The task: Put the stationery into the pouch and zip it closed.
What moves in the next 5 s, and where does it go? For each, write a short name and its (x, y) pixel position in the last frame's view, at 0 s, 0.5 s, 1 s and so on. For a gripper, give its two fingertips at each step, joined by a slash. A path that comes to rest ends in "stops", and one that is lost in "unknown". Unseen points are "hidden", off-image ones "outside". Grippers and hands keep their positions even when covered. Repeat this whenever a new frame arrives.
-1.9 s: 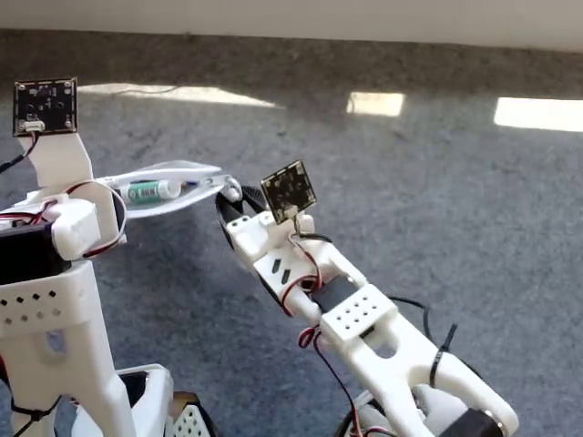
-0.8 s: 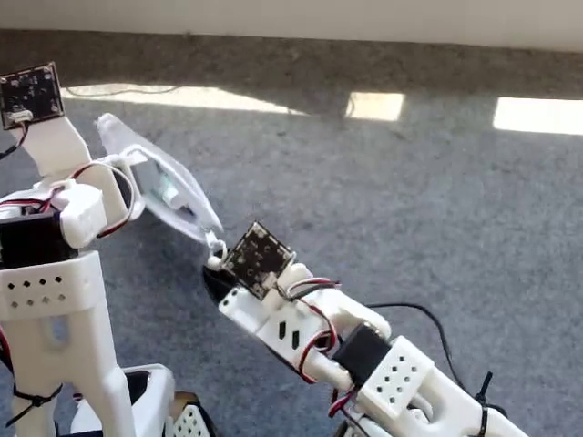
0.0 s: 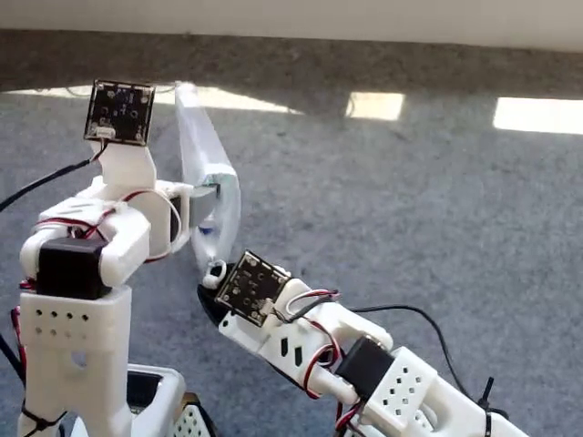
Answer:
translucent mesh zip pouch: (207, 178) (213, 177) (255, 193) (266, 195) (278, 197) (287, 199) (289, 199) (290, 200) (291, 200) stops
green and white glue stick: (209, 188) (211, 188) (241, 193) (260, 192) (278, 191) (293, 191) (294, 193) (295, 195) (297, 197) (299, 200) (299, 204)
blue ballpoint pen: (206, 206) (209, 208) (223, 198) hidden hidden hidden hidden hidden hidden hidden hidden
left gripper: (137, 182)/(219, 188) (133, 186)/(212, 196) (128, 188)/(200, 193) (154, 198)/(221, 218) (181, 208)/(243, 242) (203, 216)/(261, 261) (206, 212)/(262, 255) (209, 209)/(263, 249) (213, 206)/(264, 245) (220, 210)/(269, 252) (227, 216)/(271, 261)
right gripper: (200, 285)/(211, 273) (207, 276)/(219, 265) (213, 271)/(225, 260) (228, 250)/(243, 240) (244, 230)/(261, 220) (256, 213)/(276, 204) (256, 216)/(276, 207) (256, 218)/(276, 209) (257, 221)/(277, 213) (264, 230)/(284, 222) (264, 239)/(284, 230)

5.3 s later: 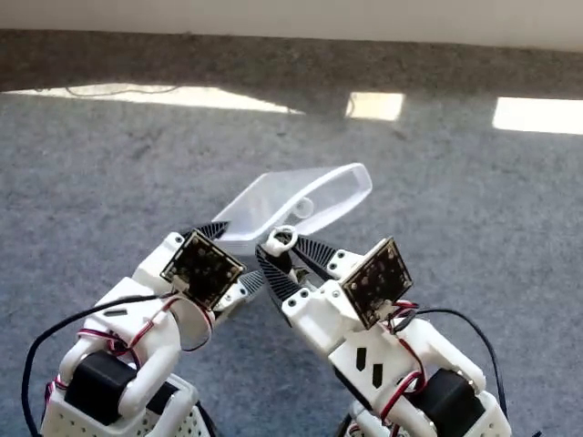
translucent mesh zip pouch: (291, 209) (291, 210) (287, 207) (281, 199) (281, 196) (281, 198) (281, 196) (281, 194) (278, 196) (276, 199) (267, 199)
green and white glue stick: (296, 208) (295, 210) (292, 206) (287, 200) hidden hidden hidden hidden hidden hidden hidden
left gripper: (230, 222)/(271, 269) (248, 225)/(274, 264) (251, 224)/(266, 249) (255, 228)/(261, 235) (255, 227)/(263, 233) (256, 228)/(263, 234) (256, 226)/(263, 232) (254, 224)/(261, 230) (251, 228)/(259, 234) (248, 231)/(256, 237) (233, 230)/(242, 236)
right gripper: (258, 245)/(277, 234) (257, 246)/(276, 235) (257, 246)/(276, 235) (265, 231)/(285, 220) (284, 202)/(304, 194) (295, 188)/(316, 181) (305, 175)/(327, 169) (306, 174)/(327, 168) (314, 168)/(336, 163) (323, 162)/(344, 158) (325, 160)/(347, 157)

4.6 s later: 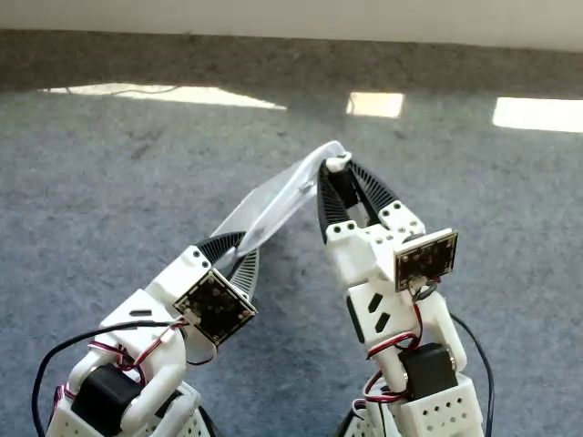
translucent mesh zip pouch: (275, 199) (265, 199) (256, 198) (246, 198) (224, 190) (203, 182) (212, 191) (215, 206) (222, 230) (231, 258) (236, 274)
green and white glue stick: hidden hidden hidden hidden hidden hidden hidden (216, 202) (223, 217) (232, 236) (238, 247)
blue ballpoint pen: hidden hidden hidden hidden hidden hidden hidden (176, 212) (185, 234) (197, 262) (204, 279)
cream pen: hidden hidden hidden hidden hidden hidden hidden (189, 207) (196, 224) (206, 246) (212, 259)
light blue and beige pen: hidden hidden hidden hidden hidden hidden hidden (200, 204) (206, 220) (215, 240) (220, 252)
left gripper: (247, 232)/(255, 238) (230, 230)/(239, 236) (213, 228)/(223, 234) (196, 226)/(207, 232) (183, 224)/(195, 229) (171, 222)/(184, 226) (171, 221)/(200, 231) (174, 230)/(212, 242) (164, 229)/(192, 236) (151, 225)/(165, 227) (151, 222)/(157, 221)
right gripper: (324, 161)/(346, 157) (325, 160)/(347, 157) (326, 159)/(348, 156) (327, 158)/(349, 155) (329, 165)/(364, 155) (332, 172)/(379, 155) (332, 173)/(382, 155) (332, 173)/(382, 155) (331, 172)/(366, 160) (328, 172)/(345, 166) (324, 194)/(330, 192)

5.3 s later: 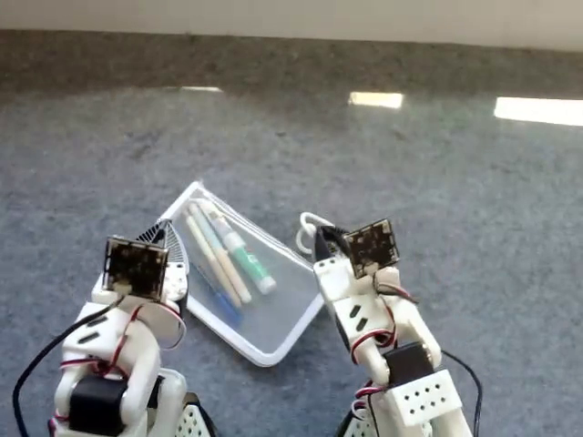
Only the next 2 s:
left gripper: (163, 221)/(169, 220) (182, 255)/(189, 256) (185, 264)/(191, 265) (184, 270)/(190, 271) (182, 277)/(189, 278)
right gripper: (319, 228)/(325, 226) (341, 237)/(347, 235) (340, 280)/(347, 279) stops

